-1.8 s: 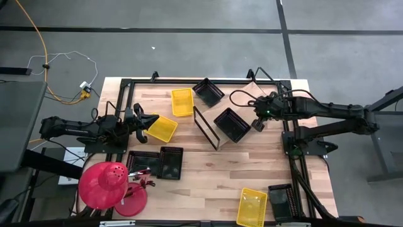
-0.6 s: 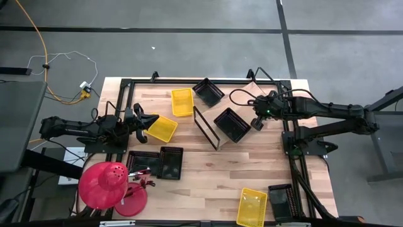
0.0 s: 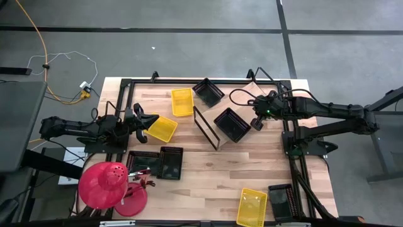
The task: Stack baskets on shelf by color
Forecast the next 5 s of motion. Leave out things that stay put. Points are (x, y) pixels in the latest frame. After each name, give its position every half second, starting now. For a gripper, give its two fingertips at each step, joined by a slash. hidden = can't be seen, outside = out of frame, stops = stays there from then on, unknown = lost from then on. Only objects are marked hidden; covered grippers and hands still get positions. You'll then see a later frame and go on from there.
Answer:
robot's right gripper: (253, 109)/(253, 109) (253, 109)/(253, 109) (254, 104)/(254, 104) (252, 116)/(252, 116) (252, 121)/(252, 121) (252, 124)/(252, 124) (250, 126)/(250, 126) (243, 129)/(243, 129) (242, 124)/(242, 124) (233, 119)/(233, 119) (243, 124)/(243, 124)

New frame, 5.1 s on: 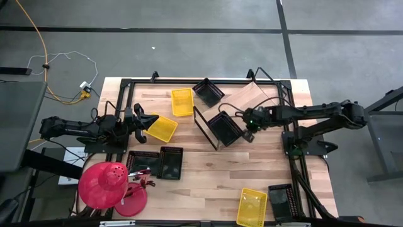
robot's right gripper: (246, 128)/(246, 128) (239, 136)/(239, 136) (240, 137)/(240, 137) (236, 109)/(236, 109) (226, 94)/(227, 92) (225, 95)/(230, 91) (222, 94)/(228, 90) (214, 88)/(219, 84) (216, 89)/(221, 86) (215, 90)/(220, 87) (215, 92)/(219, 89)

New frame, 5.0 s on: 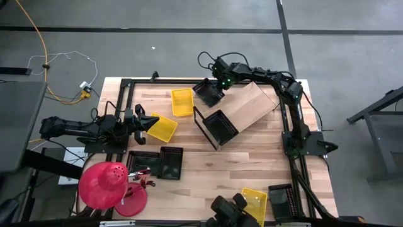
black plastic basket: (208, 92) (209, 91) (217, 70) (232, 105) (229, 116) (224, 120) (224, 122) stops
robot's right gripper: (215, 92)/(219, 89) (216, 88)/(216, 87) (227, 68)/(227, 68) (243, 102)/(243, 102) (237, 114)/(237, 114) (233, 118)/(233, 118) (232, 122)/(232, 122) (233, 122)/(233, 121) (230, 121)/(232, 120) (234, 115)/(236, 114) (233, 116)/(233, 116)

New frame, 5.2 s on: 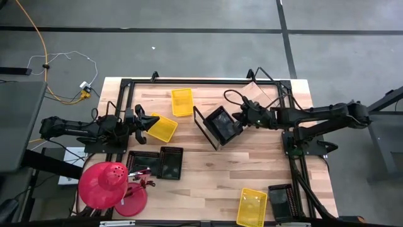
yellow plastic basket: (252, 207) (252, 207) (252, 207) (252, 207) (252, 207) (252, 207) (252, 207) (252, 207) (252, 207) (252, 207) (253, 198)
robot's right gripper: (232, 115)/(232, 115) (229, 113)/(229, 113) (227, 118)/(227, 118) (240, 129)/(240, 129) (239, 131)/(239, 131) (247, 139)/(247, 139) (257, 181)/(257, 181) (255, 194)/(256, 189) (256, 194)/(258, 187) (254, 195)/(255, 189) (254, 185)/(254, 184)

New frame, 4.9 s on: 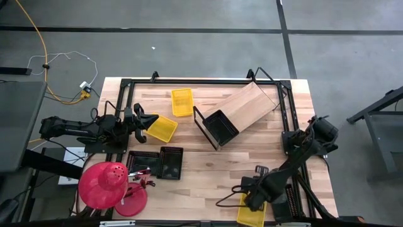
yellow plastic basket: (253, 207) (253, 160) (253, 127) (249, 118) (246, 121) (244, 120) (244, 120) (244, 120) (242, 120) (240, 119) (239, 117)
robot's right gripper: (254, 191)/(255, 187) (252, 141)/(252, 141) (248, 96)/(248, 96) (240, 108)/(240, 108) (235, 106)/(235, 106) (235, 109)/(234, 108) (242, 104)/(239, 99) (264, 124)/(264, 124) (255, 138)/(255, 138) (248, 135)/(248, 135) (248, 132)/(248, 132)

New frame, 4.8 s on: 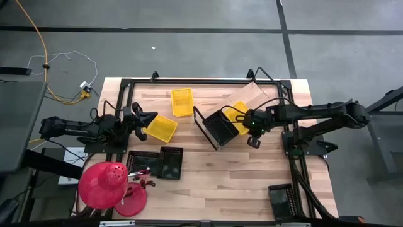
robot's left gripper: (158, 113)/(158, 113) (158, 113)/(158, 113) (158, 113)/(158, 113) (156, 109)/(156, 109) (156, 109)/(156, 109) (155, 107)/(156, 109) (162, 104)/(166, 111) (150, 114)/(157, 118) (148, 116)/(156, 119) stops
robot's right gripper: (248, 133)/(248, 133) (246, 131)/(246, 131) (252, 132)/(252, 132) (248, 125)/(248, 125) (243, 116)/(243, 116) stops

